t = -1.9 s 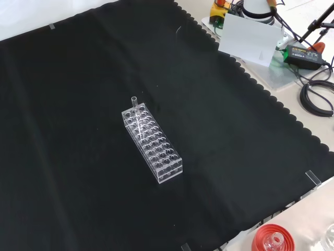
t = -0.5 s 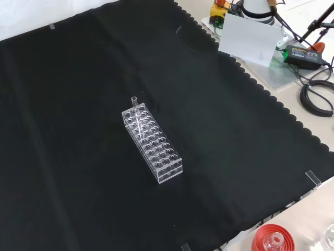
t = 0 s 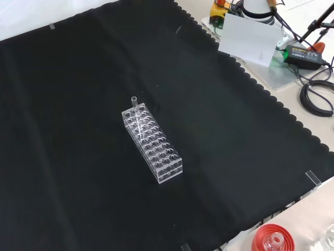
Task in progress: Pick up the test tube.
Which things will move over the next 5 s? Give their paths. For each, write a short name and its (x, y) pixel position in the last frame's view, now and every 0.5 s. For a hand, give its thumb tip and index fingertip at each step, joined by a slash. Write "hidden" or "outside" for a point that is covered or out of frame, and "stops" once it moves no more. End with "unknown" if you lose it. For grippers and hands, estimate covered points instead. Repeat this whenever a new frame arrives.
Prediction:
white five-fingered robot hand: outside outside outside (182, 35)/(139, 28) (181, 46)/(139, 42) (177, 59)/(136, 59) (170, 72)/(129, 74) (162, 81)/(122, 83) (155, 89)/(116, 91) (150, 95)/(114, 97) (148, 99)/(116, 102)

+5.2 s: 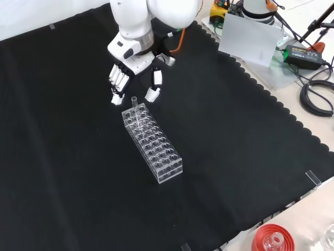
clear glass test tube: (137, 113) (137, 113) (138, 113) (139, 113) (140, 113) (142, 112) (141, 109) (141, 104) (142, 100) (143, 95) (147, 87)
white five-fingered robot hand: (149, 100)/(117, 104) (151, 101)/(122, 106) (150, 102)/(128, 106) (149, 104)/(133, 107) (148, 105)/(136, 108) (147, 106)/(138, 107) (146, 102)/(138, 104) (147, 97)/(140, 99) (149, 93)/(141, 94) (152, 88)/(144, 89) (158, 78)/(149, 79)

